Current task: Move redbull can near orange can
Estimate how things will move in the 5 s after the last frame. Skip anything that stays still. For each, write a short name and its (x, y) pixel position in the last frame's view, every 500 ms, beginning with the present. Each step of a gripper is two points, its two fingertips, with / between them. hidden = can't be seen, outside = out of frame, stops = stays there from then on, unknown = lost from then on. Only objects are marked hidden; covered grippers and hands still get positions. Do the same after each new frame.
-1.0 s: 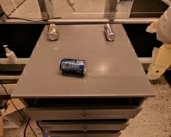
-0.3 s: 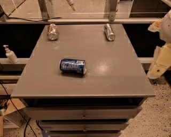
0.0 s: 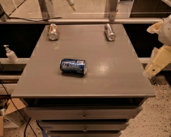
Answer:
robot gripper with yellow fingers: (144, 75)/(147, 30) (133, 65)/(139, 26) (128, 59)/(135, 23) (120, 53)/(131, 17) (114, 47)/(127, 14) (109, 44)/(123, 13) (105, 42)/(119, 14) (102, 41)/(116, 17) (100, 41)/(115, 21) (102, 40)/(117, 22) (103, 38)/(119, 24)

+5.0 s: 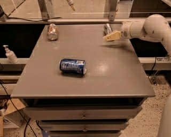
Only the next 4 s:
silver Red Bull can: (109, 32) (109, 32) (104, 31) (96, 29) (84, 26) (83, 28) (80, 27) (77, 31) (72, 33)
robot gripper with yellow fingers: (103, 38)/(119, 24) (104, 38)/(115, 29) (102, 36)/(109, 29) (97, 34)/(103, 27) (88, 31)/(94, 23) (88, 32)/(92, 24) (84, 32)/(89, 24) (80, 35)/(85, 28) (76, 38)/(81, 31)

